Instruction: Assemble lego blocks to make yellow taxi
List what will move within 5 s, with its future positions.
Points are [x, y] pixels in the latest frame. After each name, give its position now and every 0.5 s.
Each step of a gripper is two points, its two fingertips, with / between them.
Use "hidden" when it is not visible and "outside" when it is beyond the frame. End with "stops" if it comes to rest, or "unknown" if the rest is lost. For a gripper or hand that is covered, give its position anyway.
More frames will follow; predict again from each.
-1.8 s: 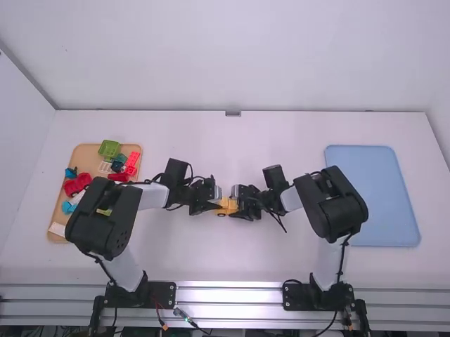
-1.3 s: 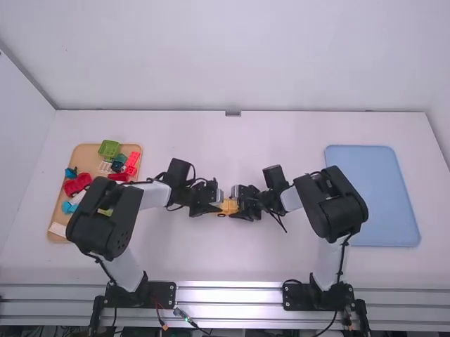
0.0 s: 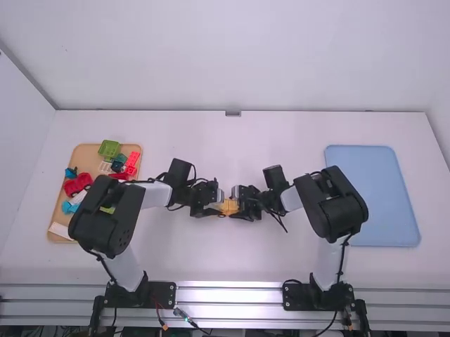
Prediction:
robot's left gripper: [223, 199]/[222, 212] [222, 188]/[221, 214] [228, 199]/[228, 199] [227, 204]/[227, 204] [229, 205]/[229, 205] [225, 200]/[225, 202] [195, 159]/[205, 182] [158, 162]/[176, 173] [110, 174]/[137, 171] [65, 214]/[93, 204] [71, 217]/[97, 214]
robot's right gripper: [230, 215]/[230, 199] [230, 215]/[230, 199] [230, 215]/[230, 199] [230, 215]/[230, 199] [231, 214]/[231, 199] [230, 215]/[230, 199] [230, 220]/[231, 195] [245, 214]/[249, 189] [258, 198]/[268, 173] [255, 186]/[266, 159] [259, 180]/[269, 153]

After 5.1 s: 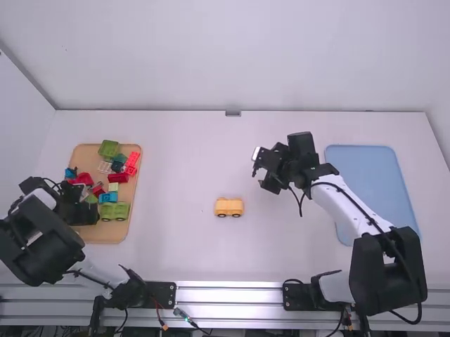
robot's left gripper: [72, 219]/[98, 217] [75, 216]/[99, 216] [79, 215]/[102, 216] [86, 217]/[96, 217] [87, 218]/[95, 218] [82, 207]/[90, 206] [126, 180]/[133, 184] [186, 194]/[188, 202] [193, 202]/[193, 209] [195, 204]/[195, 213] [198, 195]/[196, 222]

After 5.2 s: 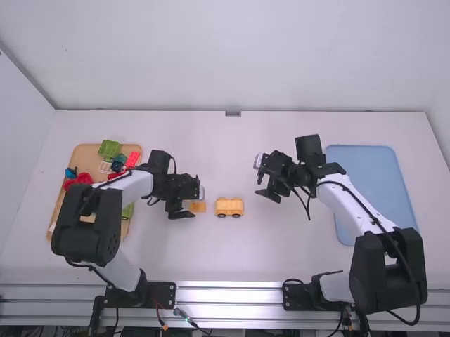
robot's left gripper: [196, 190]/[195, 217] [198, 189]/[198, 217] [197, 195]/[198, 221] [196, 196]/[197, 216] [198, 200]/[198, 216] [199, 201]/[199, 216] [196, 201]/[196, 213] [196, 203]/[196, 211] [196, 202]/[197, 213] stops
robot's right gripper: [256, 191]/[263, 163] [251, 203]/[256, 174] [243, 215]/[248, 187] [238, 220]/[240, 194] [235, 220]/[237, 194] stops

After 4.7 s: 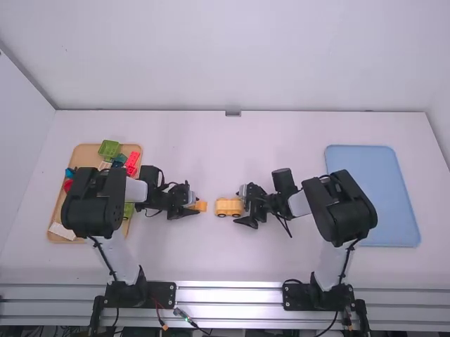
yellow lego roof brick: [198, 206] [198, 206] [198, 206] [198, 207] [197, 201] [202, 198] [212, 200] [222, 198] [224, 200] [224, 202] [227, 203]
robot's left gripper: [199, 200]/[199, 211] [200, 202]/[200, 210] [200, 203]/[200, 212] [200, 204]/[200, 212] [198, 198]/[199, 205] [202, 191]/[203, 199] [213, 196]/[212, 205] [225, 194]/[224, 202] [225, 196]/[225, 205] [225, 198]/[225, 206] [228, 200]/[228, 208]
robot's right gripper: [234, 220]/[237, 194] [234, 220]/[236, 195] [234, 220]/[236, 195] [234, 220]/[236, 195] [234, 220]/[236, 194] [229, 219]/[230, 192] [228, 219]/[230, 194] [228, 214]/[229, 198] stops

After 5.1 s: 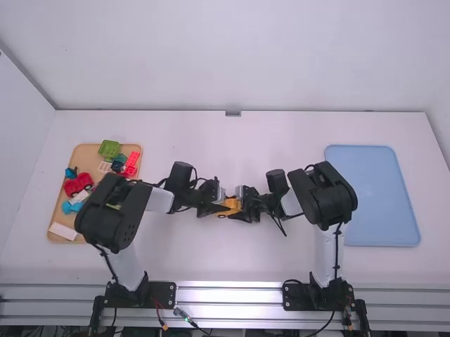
yellow wheeled car base: [229, 209] [230, 208] [231, 207] [231, 207] [230, 208] [229, 208] [229, 209] [230, 205] [265, 194] [321, 180] [355, 177]
yellow lego body brick: [223, 206] [224, 205] [225, 203] [225, 203] [224, 204] [224, 204] [223, 204] [225, 201] [261, 190] [320, 175] [356, 171]
yellow lego roof brick: [228, 204] [229, 202] [231, 201] [231, 201] [231, 202] [230, 203] [229, 203] [231, 200] [267, 190] [324, 177] [359, 174]
robot's left gripper: [230, 200]/[230, 208] [234, 198]/[234, 206] [234, 198]/[234, 206] [234, 198]/[234, 206] [234, 199]/[234, 208] [234, 199]/[234, 209] [226, 192]/[227, 211] [204, 169]/[210, 195] [183, 161]/[194, 184] [175, 156]/[191, 175] [175, 156]/[191, 174]
robot's right gripper: [228, 214]/[229, 200] [230, 213]/[231, 198] [231, 212]/[232, 198] [231, 212]/[232, 198] [230, 213]/[231, 198] [230, 213]/[230, 199] [229, 214]/[230, 199] [229, 213]/[230, 199] [248, 184]/[255, 171] [319, 168]/[335, 165] [354, 179]/[370, 182]

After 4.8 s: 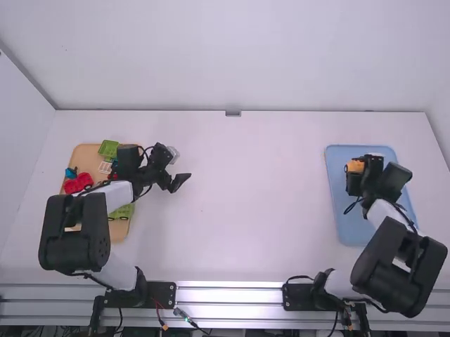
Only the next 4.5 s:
yellow wheeled car base: [355, 172] [355, 185] [354, 190] hidden hidden hidden [354, 190] stops
yellow lego body brick: [356, 166] [356, 178] [356, 183] hidden hidden hidden [356, 183] stops
yellow lego roof brick: [359, 169] [359, 182] [359, 187] hidden hidden hidden [359, 187] stops
robot's left gripper: [175, 156]/[191, 174] [175, 156]/[191, 175] [169, 163]/[189, 174] [165, 150]/[191, 157] [144, 142]/[170, 144] [139, 142]/[158, 143] [140, 157]/[148, 158] [147, 186]/[147, 186] [150, 200]/[150, 200] [146, 194]/[146, 194]
robot's right gripper: [348, 174]/[366, 174] [344, 184]/[371, 189] [348, 176]/[377, 182] [318, 166]/[349, 166] [306, 158]/[333, 157] [312, 168]/[331, 168] [313, 196]/[320, 196] [317, 201]/[317, 201] [321, 195]/[321, 195] [323, 194]/[323, 194]

